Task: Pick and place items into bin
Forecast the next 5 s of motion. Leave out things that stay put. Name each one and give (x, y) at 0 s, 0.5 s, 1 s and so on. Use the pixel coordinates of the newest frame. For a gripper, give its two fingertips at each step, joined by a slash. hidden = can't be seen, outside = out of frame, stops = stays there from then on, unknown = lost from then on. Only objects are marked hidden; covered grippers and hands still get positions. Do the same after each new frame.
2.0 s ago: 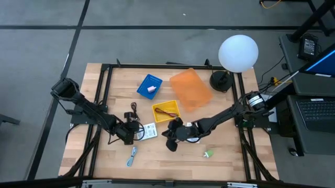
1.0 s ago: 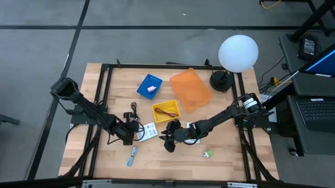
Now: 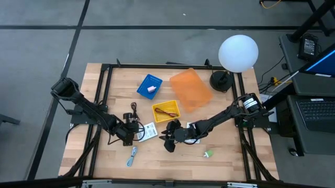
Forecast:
robot's right gripper: (160, 137)/(161, 134) (160, 138)/(162, 134) (160, 138)/(161, 136) (156, 138)/(158, 136) (157, 136)/(159, 134) (159, 137)/(161, 135) (156, 136)/(159, 134) (155, 137)/(157, 135) (152, 139)/(154, 137) (151, 138)/(153, 136) (155, 136)/(157, 134)

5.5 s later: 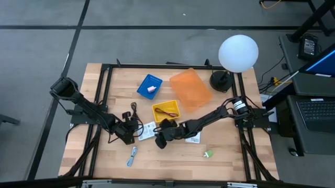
robot's left gripper: (137, 129)/(137, 129) (137, 129)/(137, 129) (138, 128)/(138, 128) (139, 127)/(139, 127) (139, 126)/(139, 127) (140, 126)/(140, 127) (142, 126)/(142, 126) (143, 127)/(143, 127) stops
robot's right gripper: (155, 134)/(158, 131) (153, 136)/(155, 133) (151, 136)/(154, 133) (151, 133)/(154, 130) (149, 130)/(151, 128) (147, 130)/(148, 127) (146, 131)/(147, 128) (145, 129)/(146, 126) stops

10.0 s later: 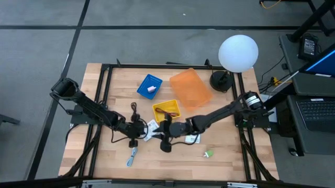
robot's left gripper: (145, 134)/(145, 134) (141, 132)/(141, 132) (139, 131)/(139, 131) (140, 131)/(140, 131) (140, 131)/(140, 131) (140, 131)/(140, 131) (140, 131)/(140, 131) (137, 134)/(137, 134) (139, 130)/(139, 130) stops
robot's right gripper: (153, 136)/(153, 133) (160, 132)/(161, 131) (162, 133)/(163, 131) (162, 133)/(163, 131) (162, 133)/(163, 131) (162, 133)/(163, 131) (162, 133)/(163, 131) (162, 133)/(163, 132) (163, 133)/(163, 132) (162, 137)/(164, 133) (162, 141)/(165, 136)

